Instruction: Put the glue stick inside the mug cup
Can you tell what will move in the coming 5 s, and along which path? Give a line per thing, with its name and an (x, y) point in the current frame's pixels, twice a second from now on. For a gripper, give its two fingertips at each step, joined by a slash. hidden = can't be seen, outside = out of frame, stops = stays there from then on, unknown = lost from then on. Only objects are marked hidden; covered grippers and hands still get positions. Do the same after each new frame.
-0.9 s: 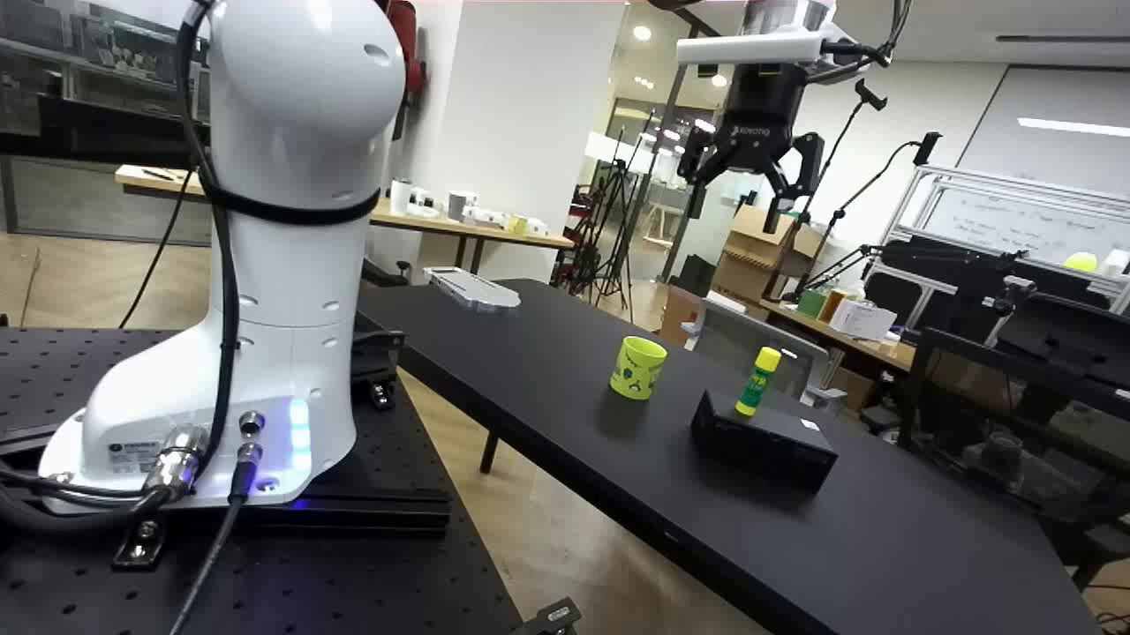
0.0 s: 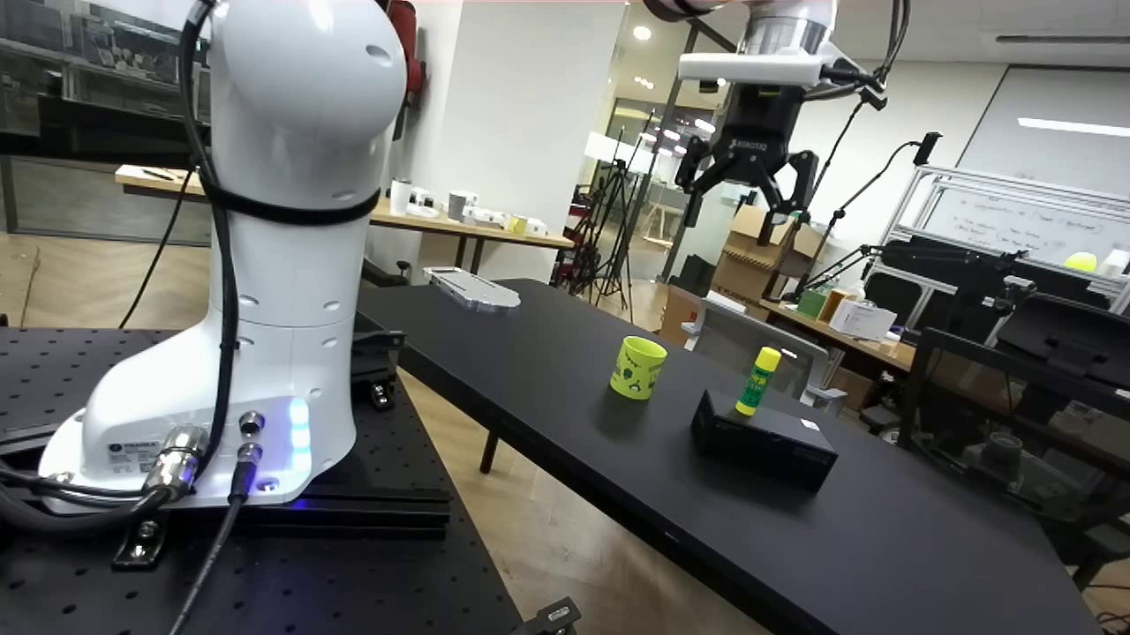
green and yellow glue stick: (757, 381) (757, 381) (757, 381) (757, 381) (757, 381) (757, 380) (757, 363) (756, 347) (735, 322) (675, 303) (662, 314)
black two-finger gripper: (687, 226)/(763, 243) (705, 295)/(772, 317) (724, 363)/(782, 392) (749, 366)/(795, 390) (758, 351)/(796, 375) (740, 350)/(792, 379) (750, 333)/(787, 355) (760, 317)/(783, 331) (737, 296)/(756, 310) (673, 281)/(695, 291) (659, 291)/(682, 300)

